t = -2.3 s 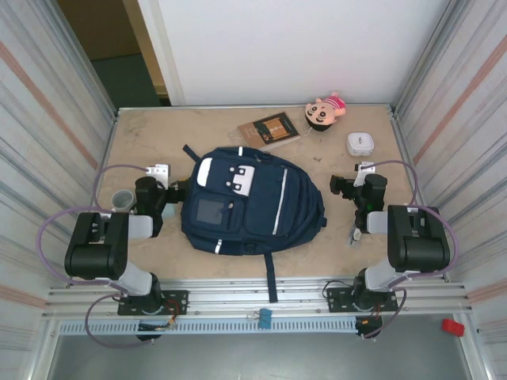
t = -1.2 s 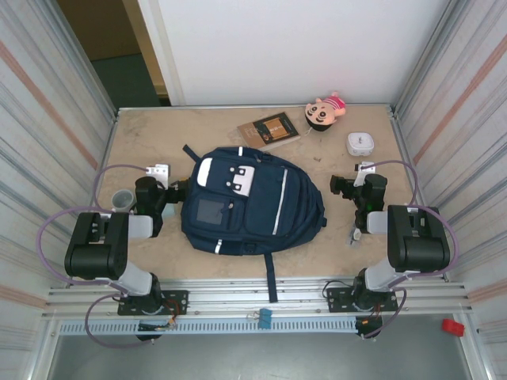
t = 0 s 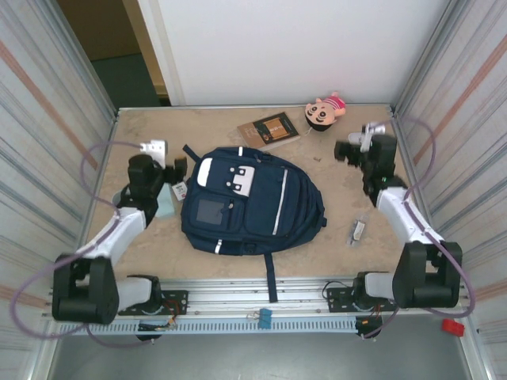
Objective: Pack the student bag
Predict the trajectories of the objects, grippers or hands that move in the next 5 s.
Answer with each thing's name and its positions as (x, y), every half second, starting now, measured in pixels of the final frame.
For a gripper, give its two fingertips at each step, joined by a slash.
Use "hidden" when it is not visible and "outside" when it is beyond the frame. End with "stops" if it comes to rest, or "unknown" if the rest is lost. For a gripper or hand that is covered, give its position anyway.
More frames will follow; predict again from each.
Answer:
navy blue backpack: (250, 201) (250, 201) (252, 203) (252, 206) (252, 206) (254, 199) (257, 186) (260, 179) (260, 190) stops
robot's left gripper: (154, 155)/(179, 156) (183, 180)/(200, 176) (204, 217)/(217, 213) (211, 195)/(225, 190) (195, 217)/(209, 209) (201, 232)/(210, 225) (205, 208)/(205, 207) (213, 162)/(214, 161) (204, 157)/(222, 155) (267, 193)/(274, 214) (281, 197)/(284, 218)
robot's right gripper: (343, 141)/(372, 144) (292, 146)/(318, 145) (290, 198)/(312, 199) (279, 217)/(304, 220) (294, 182)/(318, 186) (283, 185)/(295, 184) (293, 184)/(294, 184) (302, 176)/(303, 176) (303, 177)/(316, 186) (314, 197)/(327, 205) (316, 197)/(328, 205)

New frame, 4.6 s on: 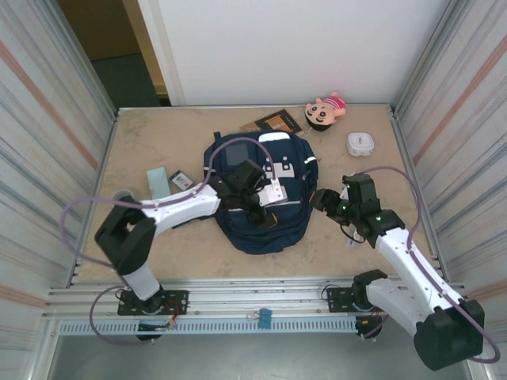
navy blue backpack: (260, 190) (260, 190) (256, 185) (244, 179) (242, 181) (240, 183) (243, 179) (247, 175) (249, 170) (251, 170) (254, 172)
brown and black book: (271, 130) (271, 130) (271, 130) (271, 130) (271, 130) (271, 130) (269, 127) (268, 125) (262, 120) stops
robot's left gripper: (269, 197)/(275, 218) (281, 199)/(284, 216) (267, 187)/(267, 188) (240, 165)/(240, 166) (238, 165)/(238, 167) (237, 165)/(237, 166) (234, 158)/(234, 159) (246, 155)/(247, 155) (261, 153)/(262, 154) (269, 153)/(269, 153) (269, 157)/(270, 158)
robot's right gripper: (314, 197)/(327, 205) (315, 197)/(328, 205) (311, 200)/(323, 204) (300, 195)/(311, 191) (289, 183)/(298, 177) (289, 185)/(291, 183) (289, 188)/(290, 186) (277, 191)/(278, 190) (270, 195)/(271, 195) (260, 194)/(265, 196) (288, 182)/(298, 192)

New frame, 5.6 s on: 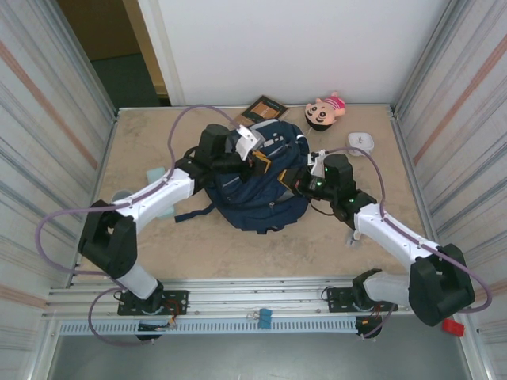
navy blue backpack: (257, 176) (255, 175) (252, 175) (251, 174) (251, 174) (251, 175) (255, 173) (258, 174) (261, 174) (264, 173) (267, 173)
robot's left gripper: (267, 158)/(270, 161) (238, 171)/(249, 175) (247, 203)/(260, 205) (249, 201)/(264, 203) (258, 200)/(259, 200) (253, 202)/(253, 202) (242, 199)/(243, 199) (257, 203)/(257, 203) (248, 200)/(248, 200) (255, 197)/(256, 196) (259, 199)/(259, 198)
robot's right gripper: (279, 175)/(280, 176) (270, 171)/(271, 172) (267, 167)/(268, 168) (265, 168)/(265, 169) (266, 169)/(267, 169) (272, 172)/(272, 172) (282, 162)/(284, 165) (266, 172)/(270, 179) (288, 162)/(288, 163) (267, 164)/(274, 172) (273, 174)/(274, 174)

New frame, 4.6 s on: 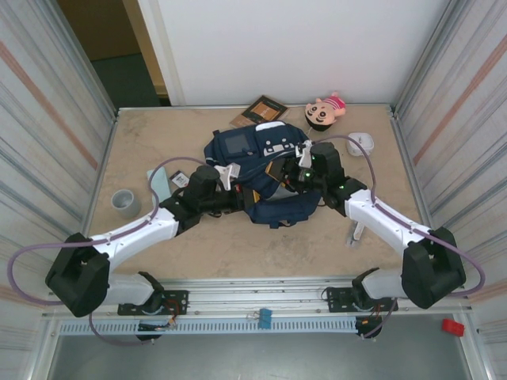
navy blue backpack: (265, 173) (268, 173) (269, 174) (268, 176) (267, 182) (264, 183) (261, 185) (257, 181) (254, 177) (266, 181) (277, 184)
robot's left gripper: (258, 196)/(258, 196) (260, 198)/(260, 198) (251, 203)/(252, 204) (233, 199)/(234, 199) (216, 182)/(220, 182) (206, 181)/(222, 173) (213, 172)/(226, 159) (226, 163)/(230, 159) (229, 138)/(230, 137) (231, 129)/(232, 128) (245, 140)/(245, 140)
robot's right gripper: (267, 168)/(272, 173) (272, 175)/(273, 176) (292, 160)/(298, 167) (290, 167)/(291, 168) (285, 155)/(285, 156) (272, 160)/(273, 161) (267, 163)/(267, 164) (265, 168)/(266, 168) (270, 164)/(271, 164) (268, 159)/(269, 159) (280, 165)/(281, 166)

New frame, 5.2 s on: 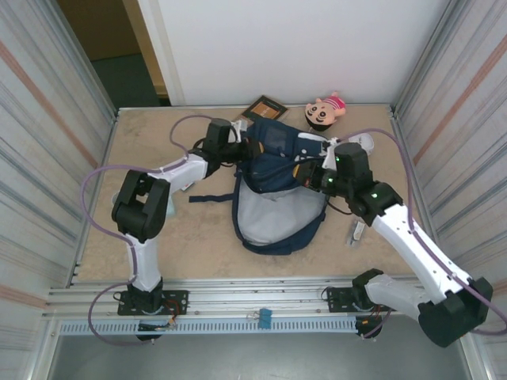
navy blue backpack: (281, 186) (288, 188) (295, 191) (302, 193) stops
robot's left gripper: (262, 148)/(263, 147) (271, 157)/(281, 155) (227, 126)/(244, 124) (227, 124)/(242, 120) (241, 113)/(254, 108) (244, 122)/(257, 118) (235, 130)/(248, 126) (236, 130)/(249, 126) (236, 129)/(250, 125) (238, 129)/(251, 125) (234, 115)/(250, 118)
robot's right gripper: (296, 169)/(297, 169) (311, 188)/(322, 196) (323, 190)/(337, 200) (288, 149)/(302, 155) (276, 121)/(290, 127) (271, 109)/(284, 115) (272, 116)/(283, 124) (267, 110)/(271, 116) (266, 107)/(267, 110) (267, 112)/(267, 112) (266, 112)/(266, 112)

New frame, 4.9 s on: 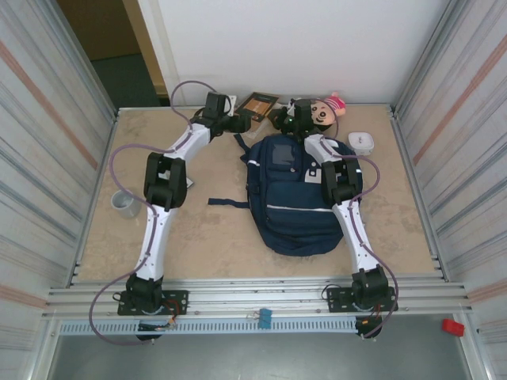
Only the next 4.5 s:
navy blue backpack: (302, 193) (300, 196) (299, 198) (298, 206) stops
brown and black book: (254, 112) (249, 118) (243, 124) (228, 142) (226, 150) (226, 150) (226, 150) (229, 148) (230, 148) (226, 151)
robot's left gripper: (233, 119)/(249, 120) (247, 112)/(262, 120) (230, 130)/(247, 136) (189, 122)/(207, 118) (192, 154)/(207, 149) (198, 159)/(211, 154) (206, 157)/(216, 151) (210, 147)/(218, 138) (211, 146)/(218, 139) (221, 157)/(227, 149)
robot's right gripper: (267, 112)/(267, 112) (263, 114)/(263, 114) (254, 119)/(254, 119) (238, 129)/(238, 129) (237, 142)/(248, 147) (237, 145)/(248, 148) (243, 148)/(245, 149) stops

